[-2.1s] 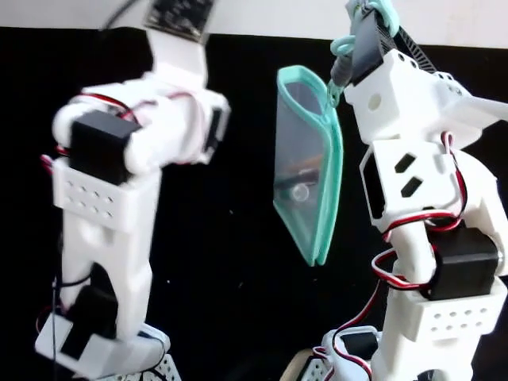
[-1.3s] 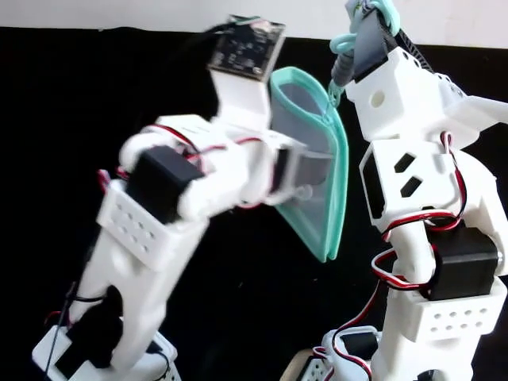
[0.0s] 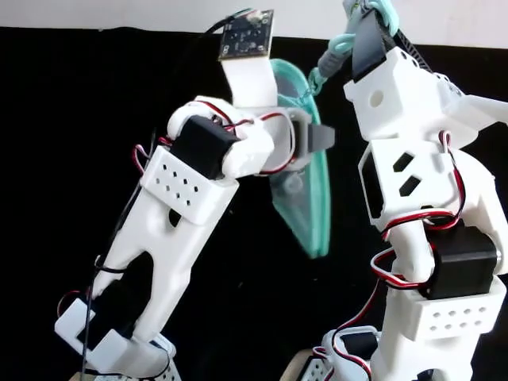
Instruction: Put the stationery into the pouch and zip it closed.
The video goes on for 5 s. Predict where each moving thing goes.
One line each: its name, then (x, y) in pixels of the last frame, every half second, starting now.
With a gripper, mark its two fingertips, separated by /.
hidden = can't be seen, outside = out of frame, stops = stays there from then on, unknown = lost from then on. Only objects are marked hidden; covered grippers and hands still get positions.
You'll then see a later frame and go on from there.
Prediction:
translucent mint-edged zipper pouch: (295, 159) (294, 160) (296, 159) (294, 161) (292, 164) (280, 162) (259, 165) (236, 169) (212, 190) (200, 190) (208, 190)
left gripper: (267, 143)/(327, 141) (259, 148)/(312, 157) (271, 137)/(321, 149) (280, 129)/(329, 138) (275, 137)/(321, 148) (266, 148)/(282, 153) (241, 160)/(249, 164) (211, 171)/(218, 175) (175, 202)/(182, 206) (165, 206)/(171, 210) (169, 207)/(175, 211)
right gripper: (367, 10)/(378, 9) (368, 10)/(379, 9) (368, 13)/(379, 12) (368, 15)/(379, 13) (367, 16)/(378, 14) (367, 17)/(378, 16) (364, 20)/(375, 19) (360, 23)/(371, 22) (393, 29)/(402, 25) (380, 48)/(390, 46) (450, 64)/(460, 60)

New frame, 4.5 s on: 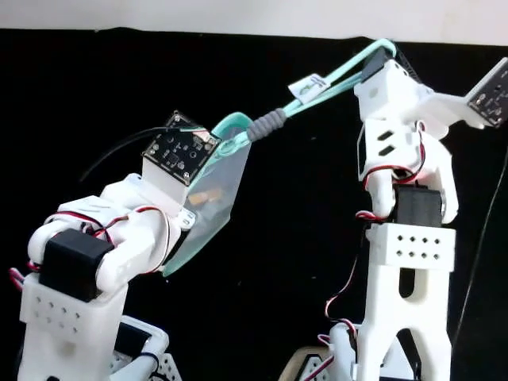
translucent mint-edged zipper pouch: (200, 190) (208, 190) (207, 190) (205, 190) (193, 191) (192, 186) (163, 167) (128, 144) (162, 179) (190, 215) (194, 252)
left gripper: (165, 206)/(171, 210) (169, 207)/(175, 211) (167, 207)/(174, 211) (165, 206)/(172, 210) (155, 206)/(162, 210) (155, 199)/(161, 203) (136, 176)/(143, 180) (113, 150)/(121, 152) (168, 180)/(188, 194) (210, 204)/(238, 226) (198, 206)/(220, 222)
right gripper: (380, 48)/(390, 46) (450, 64)/(460, 60) (423, 106)/(432, 104) (397, 149)/(405, 149) (348, 190)/(368, 189) (339, 184)/(368, 181) (338, 180)/(369, 178) stops

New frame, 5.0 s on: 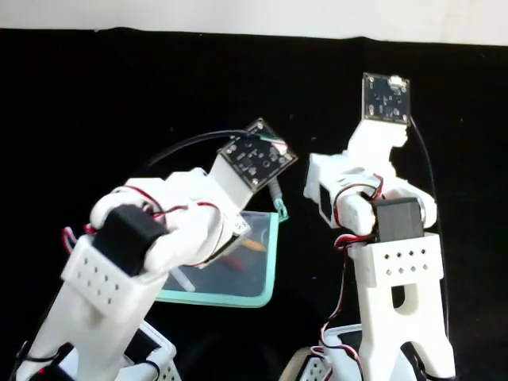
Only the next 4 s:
left gripper: (198, 206)/(220, 222) (130, 178)/(159, 187) (69, 206)/(96, 203) (64, 240)/(80, 235) (88, 255)/(99, 252) (97, 267)/(104, 265) (100, 277)/(106, 275) stops
right gripper: (341, 177)/(371, 178) (343, 173)/(373, 173) (316, 217)/(342, 212) (305, 236)/(327, 231) (303, 253)/(321, 249) (317, 270)/(328, 268) (333, 279)/(341, 279) stops

